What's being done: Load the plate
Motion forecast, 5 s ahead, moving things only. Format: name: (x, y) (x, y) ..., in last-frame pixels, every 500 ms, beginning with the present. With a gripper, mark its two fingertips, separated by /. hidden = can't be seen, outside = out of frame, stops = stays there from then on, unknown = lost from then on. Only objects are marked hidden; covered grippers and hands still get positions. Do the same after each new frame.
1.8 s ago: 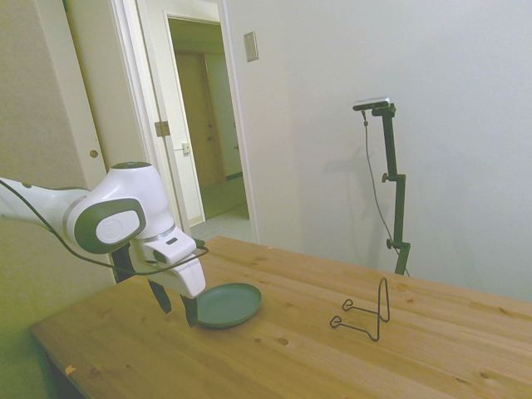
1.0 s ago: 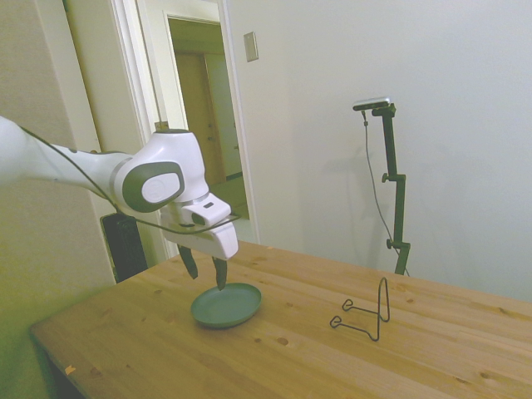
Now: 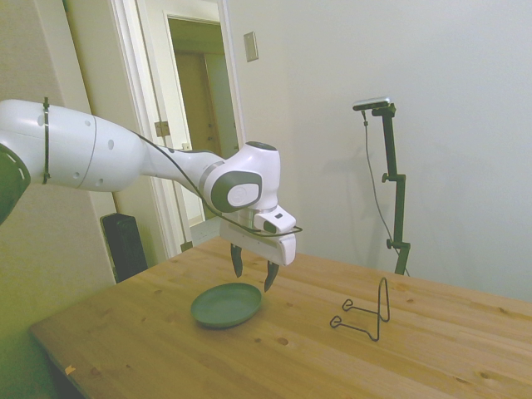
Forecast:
green plate: (226, 305) (226, 305) (226, 305) (226, 305) (226, 305) (226, 305) (226, 305) (226, 305) (225, 304) (224, 304) (227, 292)
gripper: (266, 288)/(241, 274) (268, 302)/(243, 287) (268, 310)/(243, 295) (268, 314)/(243, 298) (266, 315)/(241, 298) (262, 316)/(238, 298) (257, 314)/(233, 297) (257, 315)/(236, 300) (255, 313)/(246, 306) (252, 311)/(251, 310) (251, 302)/(250, 302)

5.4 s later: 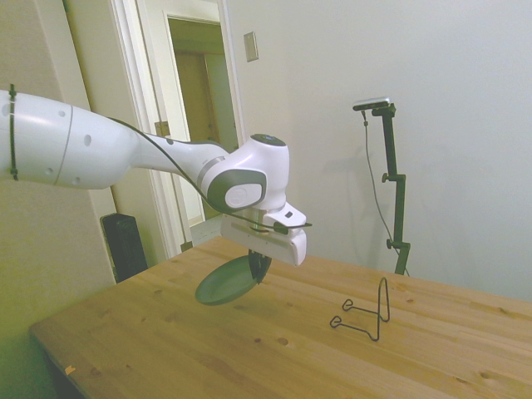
green plate: (229, 280) (266, 271) (303, 262) (338, 255) (367, 255) (375, 264) (371, 268) (362, 273) (362, 279) (362, 283) (363, 288)
gripper: (257, 281)/(257, 281) (294, 259)/(294, 259) (332, 249)/(332, 249) (360, 246)/(360, 246) (386, 242)/(386, 242) (390, 247)/(390, 247) (383, 247)/(383, 247) (371, 252)/(371, 252) (369, 257)/(369, 257) (370, 261)/(370, 261) (372, 264)/(372, 264)

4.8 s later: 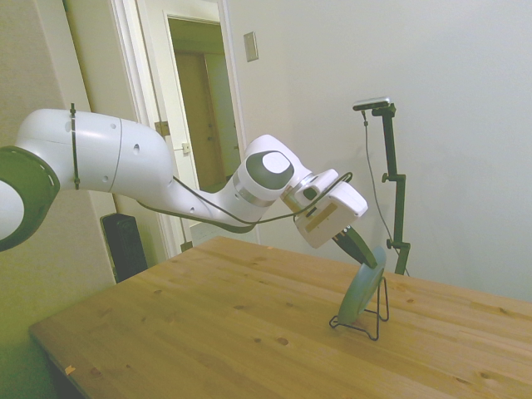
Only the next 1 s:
gripper: (370, 263)/(370, 263) (374, 265)/(373, 266) (372, 245)/(362, 250)

